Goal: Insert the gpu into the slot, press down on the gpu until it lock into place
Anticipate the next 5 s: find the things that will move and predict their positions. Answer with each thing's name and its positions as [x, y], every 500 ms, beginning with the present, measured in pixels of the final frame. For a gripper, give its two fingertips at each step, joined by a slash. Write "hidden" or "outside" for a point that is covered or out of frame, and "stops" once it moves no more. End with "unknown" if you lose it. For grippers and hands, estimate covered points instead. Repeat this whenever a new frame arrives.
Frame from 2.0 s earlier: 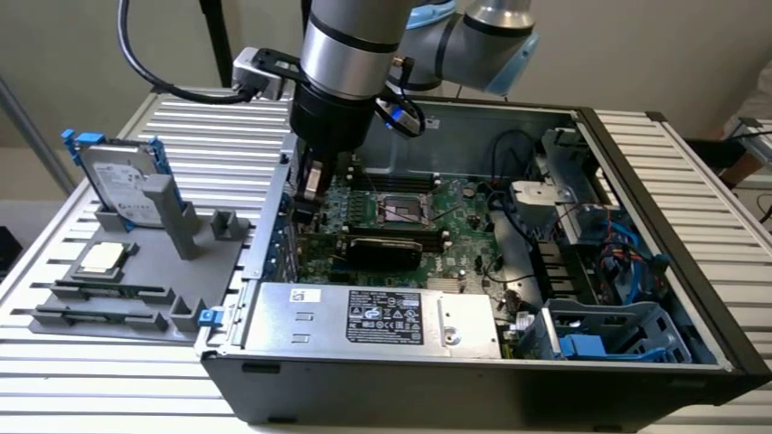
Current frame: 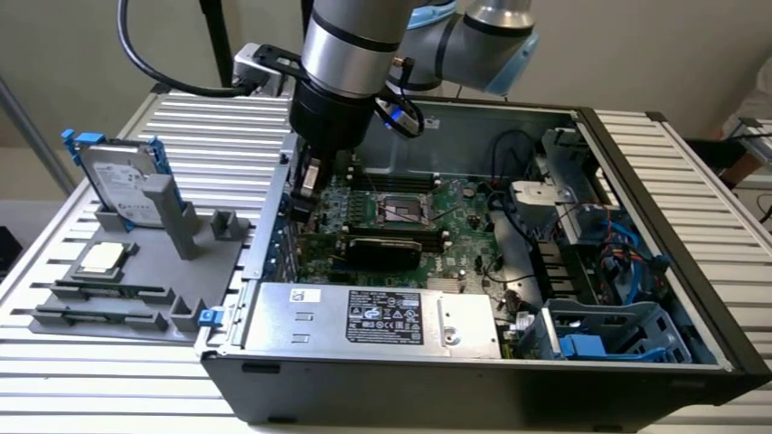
gripper: [301, 216]/[301, 216] [300, 215]/[300, 216] [301, 215]/[300, 215] [301, 215]/[300, 215] [301, 216]/[300, 216] [301, 216]/[300, 216] [302, 213]/[301, 213] [307, 209]/[307, 209] [315, 208]/[315, 209] [322, 208]/[322, 209] [327, 209]/[327, 209]

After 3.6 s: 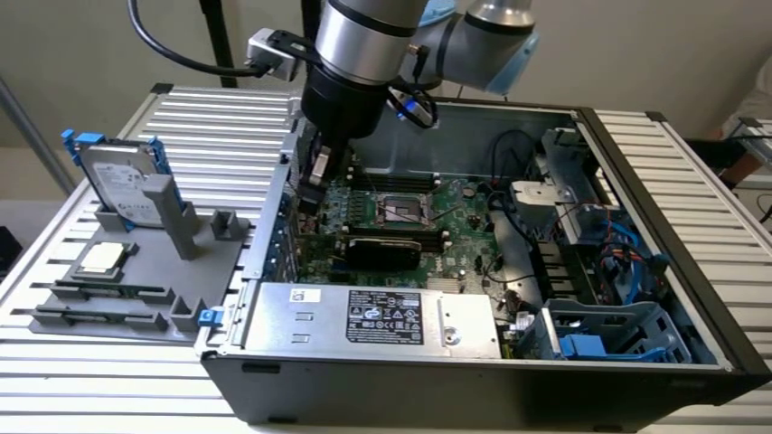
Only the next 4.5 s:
gripper: [309, 208]/[309, 209] [317, 208]/[317, 209] [323, 209]/[323, 209] [328, 209]/[328, 209] [334, 210]/[334, 210] [340, 211]/[340, 211] [347, 211]/[347, 212] [354, 212]/[354, 212] [360, 211]/[360, 211] [363, 210]/[363, 210]

